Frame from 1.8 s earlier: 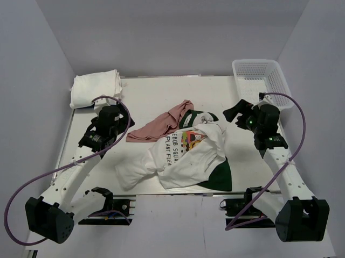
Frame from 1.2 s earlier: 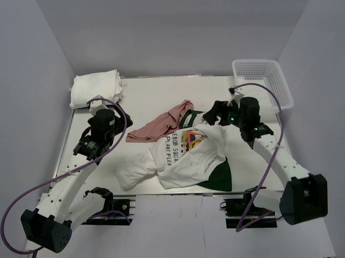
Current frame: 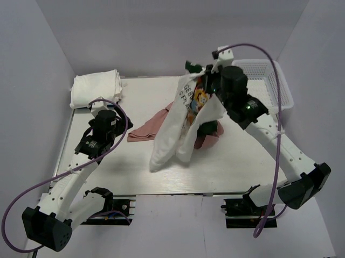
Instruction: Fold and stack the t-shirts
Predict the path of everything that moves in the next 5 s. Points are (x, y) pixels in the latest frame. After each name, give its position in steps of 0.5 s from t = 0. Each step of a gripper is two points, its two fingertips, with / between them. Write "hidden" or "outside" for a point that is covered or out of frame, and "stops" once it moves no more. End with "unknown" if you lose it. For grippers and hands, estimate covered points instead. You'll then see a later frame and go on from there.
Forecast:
white and green printed t-shirt: (189, 114) (237, 66) (277, 45) (287, 55) (268, 78) (262, 84) stops
pink t-shirt with pixel print: (182, 125) (182, 125) (183, 125) (183, 125) (183, 125) (183, 125) (183, 125) (183, 125) (184, 129) (185, 130) (187, 130)
robot's left gripper: (112, 127)/(128, 119) (109, 129)/(126, 120) (108, 131)/(125, 122) (110, 132)/(127, 124) (112, 129)/(128, 120) (114, 128)/(131, 121) (123, 132)/(140, 126) (136, 136)/(152, 134) (138, 134)/(154, 133) (149, 133)/(150, 133) (140, 134)/(155, 133)
robot's right gripper: (203, 76)/(206, 76) (247, 12)/(251, 12) outside (309, 3)/(312, 4) (268, 65)/(271, 66) (261, 54)/(278, 61) (205, 64)/(222, 59) (167, 108)/(179, 101) (180, 111)/(180, 111) (185, 102)/(185, 102) (187, 98)/(187, 98)

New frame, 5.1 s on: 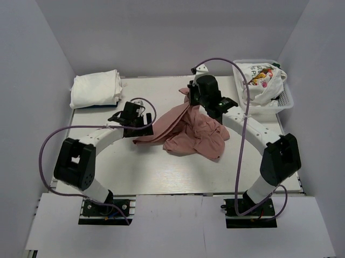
pink t-shirt with pixel print: (188, 130) (190, 130) (192, 128) (183, 92) (186, 81) (178, 95) (176, 78) (166, 78) (173, 114) (175, 121) (175, 121)
robot's left gripper: (137, 135)/(152, 133) (139, 141)/(154, 139) (154, 135)/(154, 135) (126, 43)/(126, 43) (90, 33)/(90, 33) (104, 24)/(104, 24) (125, 22)/(125, 22) (123, 84)/(123, 84) (148, 165)/(158, 163) (148, 138)/(163, 136) (151, 115)/(167, 114)
robot's right gripper: (189, 95)/(189, 95) (192, 97)/(192, 97) (201, 91)/(201, 91) (250, 37)/(250, 37) (288, 14)/(288, 14) (259, 6)/(259, 6) (223, 12)/(223, 12) (227, 62)/(227, 62) (230, 124)/(240, 127) (225, 121)/(242, 126) (204, 137)/(219, 138)

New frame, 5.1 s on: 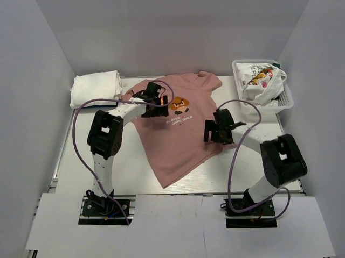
pink t-shirt with pixel print: (175, 121) (179, 128) (179, 133) (169, 138) (166, 139) (166, 139) (171, 144) (178, 145) (180, 138) (177, 123) (177, 121)
robot's left gripper: (150, 116)/(165, 115) (149, 115)/(164, 115) (140, 126)/(156, 124) (141, 173)/(156, 168) (145, 114)/(162, 112) (131, 121)/(147, 119) (129, 121)/(146, 118) (133, 117)/(149, 116) (140, 107)/(154, 106) (133, 96)/(147, 93) (133, 99)/(147, 96)
robot's right gripper: (206, 140)/(221, 141) (216, 155)/(233, 160) (215, 144)/(231, 148) (208, 126)/(223, 127) (202, 120)/(218, 120) (193, 152)/(207, 151) (218, 147)/(233, 151) (219, 132)/(235, 135) (214, 121)/(230, 123) (206, 95)/(220, 96) (193, 89)/(207, 85)

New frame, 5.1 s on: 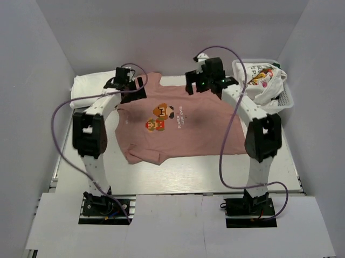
pink t-shirt with pixel print: (177, 121) (176, 119) (174, 125) (173, 131) (174, 137) (174, 137) (174, 137) (176, 139) (176, 141) (174, 139) (173, 139)
robot's left gripper: (131, 101)/(145, 97) (111, 151)/(126, 140) (107, 157)/(121, 144) (110, 154)/(123, 142) (120, 154)/(134, 143) (125, 147)/(139, 139) (126, 147)/(140, 138) (126, 145)/(140, 136) (128, 133)/(142, 125) (127, 129)/(141, 121) (121, 124)/(136, 116)
robot's right gripper: (186, 91)/(200, 86) (150, 152)/(159, 142) (152, 155)/(152, 155) (152, 172)/(152, 172) (158, 185)/(159, 184) (156, 187)/(158, 179) (139, 181)/(142, 168) (139, 176)/(139, 176) (142, 182)/(142, 180) (144, 200)/(142, 194) (151, 174)/(157, 158)

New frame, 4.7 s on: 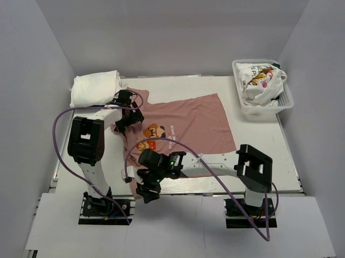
pink t-shirt with pixel print: (173, 139) (173, 139) (174, 138) (175, 137) (181, 124) (182, 120) (182, 120) (182, 120) (181, 123) stops
robot's left gripper: (126, 129)/(140, 122) (119, 118)/(135, 110) (128, 118)/(143, 113) (137, 107)/(152, 104) (151, 91)/(164, 89) (152, 94)/(166, 93) (154, 164)/(168, 164) (150, 175)/(160, 176) (140, 182)/(140, 182) (125, 184)/(144, 182) (133, 160)/(151, 155)
robot's right gripper: (144, 202)/(142, 193) (161, 151)/(173, 139) (192, 122)/(207, 122) (204, 114)/(218, 116) (209, 101)/(223, 102) (204, 102)/(219, 102) (208, 128)/(223, 132) (208, 131)/(222, 135) (211, 132)/(226, 136) (210, 131)/(225, 135) (211, 124)/(225, 127)

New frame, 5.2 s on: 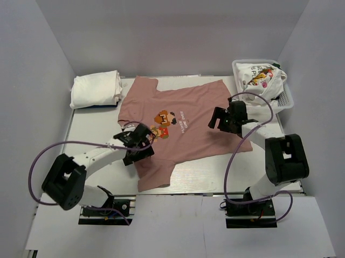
pink t-shirt with pixel print: (180, 126) (180, 126) (179, 127) (178, 130) (178, 130) (178, 129) (178, 123) (178, 118) stops
robot's left gripper: (133, 162)/(149, 155) (138, 161)/(153, 153) (132, 172)/(147, 162) (123, 176)/(139, 165) (127, 132)/(142, 125) (136, 110)/(151, 106) (145, 89)/(158, 86) (130, 101)/(146, 96) (119, 149)/(133, 140) (115, 147)/(125, 139) (124, 138)/(124, 138)
robot's right gripper: (209, 125)/(223, 128) (209, 125)/(223, 129) (212, 124)/(225, 129) (212, 123)/(226, 128) (213, 118)/(227, 121) (213, 118)/(227, 120) (204, 112)/(218, 110) (182, 109)/(195, 105) (184, 113)/(198, 110) (189, 117)/(203, 115) (194, 120)/(209, 119)

